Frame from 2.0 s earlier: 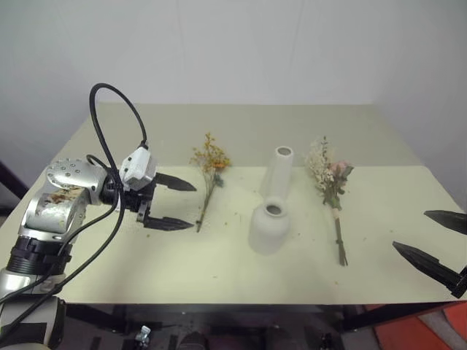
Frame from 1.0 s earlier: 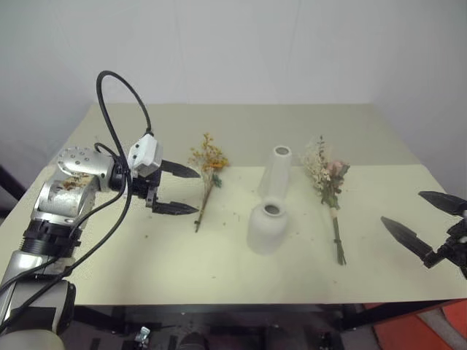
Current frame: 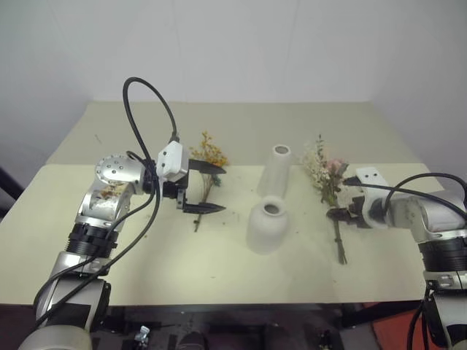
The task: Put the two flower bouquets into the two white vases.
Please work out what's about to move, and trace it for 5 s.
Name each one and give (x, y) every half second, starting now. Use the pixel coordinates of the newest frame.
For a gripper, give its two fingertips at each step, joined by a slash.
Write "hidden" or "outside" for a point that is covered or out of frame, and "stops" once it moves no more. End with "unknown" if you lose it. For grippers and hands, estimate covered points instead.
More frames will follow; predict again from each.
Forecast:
pink and white flower bouquet: (329, 187) (325, 189) (366, 73) (355, 38) (323, 44) (313, 51) (304, 63) (298, 74) stops
left gripper: (226, 172)/(226, 209) (225, 176)/(225, 211) (222, 174)/(223, 209) (214, 165)/(218, 199) (209, 166)/(215, 200) (209, 168)/(215, 202) (207, 169)/(212, 203) stops
right gripper: (341, 182)/(326, 214) (330, 201)/(328, 210) (366, 110)/(360, 115) (333, 58)/(329, 56) (302, 69)/(298, 67) (290, 85)/(286, 84) (284, 98)/(279, 97) (280, 109)/(275, 108) stops

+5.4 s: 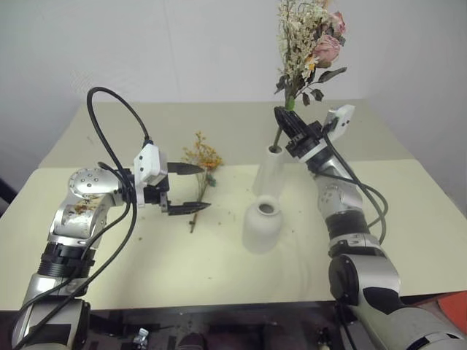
pink and white flower bouquet: (298, 74) (295, 79) (288, 92) (279, 109) (276, 110) (273, 111) (280, 111) (282, 111) (282, 111) (286, 112) (286, 112)
yellow flower bouquet: (207, 174) (207, 174) (207, 174) (207, 174) (207, 174) (207, 174) (207, 174) (208, 172) (195, 144) (170, 49) (218, 20)
left gripper: (204, 171)/(212, 204) (203, 172)/(210, 205) (203, 171)/(210, 205) (200, 173)/(210, 202) (195, 177)/(209, 197) (189, 181)/(207, 192) (189, 197)/(210, 203) (197, 196)/(205, 198) (192, 167)/(196, 169) (184, 91)/(189, 92) (228, 52)/(232, 56)
right gripper: (279, 108)/(274, 107) (278, 113)/(272, 113) (273, 125)/(267, 124) (293, 124)/(275, 134) (313, 132)/(294, 149) (332, 140)/(313, 165) (329, 148)/(313, 177) (335, 151)/(318, 179) (343, 150)/(323, 177) (350, 148)/(326, 176) (351, 177)/(327, 206)

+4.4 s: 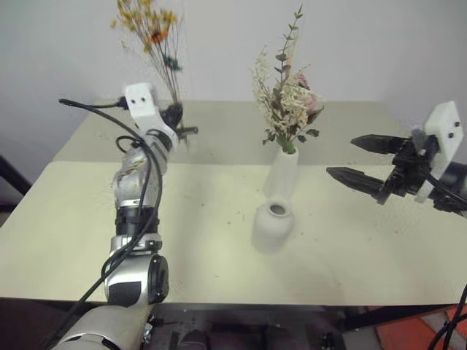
yellow flower bouquet: (161, 58) (208, 15) (260, 43) (288, 68) (299, 93) (299, 116) (291, 136) (282, 157) (281, 168) (286, 169) (286, 169)
left gripper: (175, 104)/(180, 105) (220, 39)/(223, 42) (262, 105)/(265, 108) (285, 143)/(287, 146) (291, 164)/(293, 167) (292, 176)/(294, 183) (289, 180)/(291, 196) (285, 184)/(287, 208) (277, 181)/(274, 214) (218, 167)/(222, 199) (173, 156)/(179, 191)
right gripper: (350, 141)/(326, 169) (350, 174)/(325, 203) (358, 187)/(331, 214) (362, 191)/(334, 216) (363, 190)/(335, 215) (362, 192)/(334, 218) (361, 194)/(334, 222) (361, 196)/(334, 225) (360, 194)/(333, 223) (384, 204)/(355, 230) (430, 209)/(401, 237)

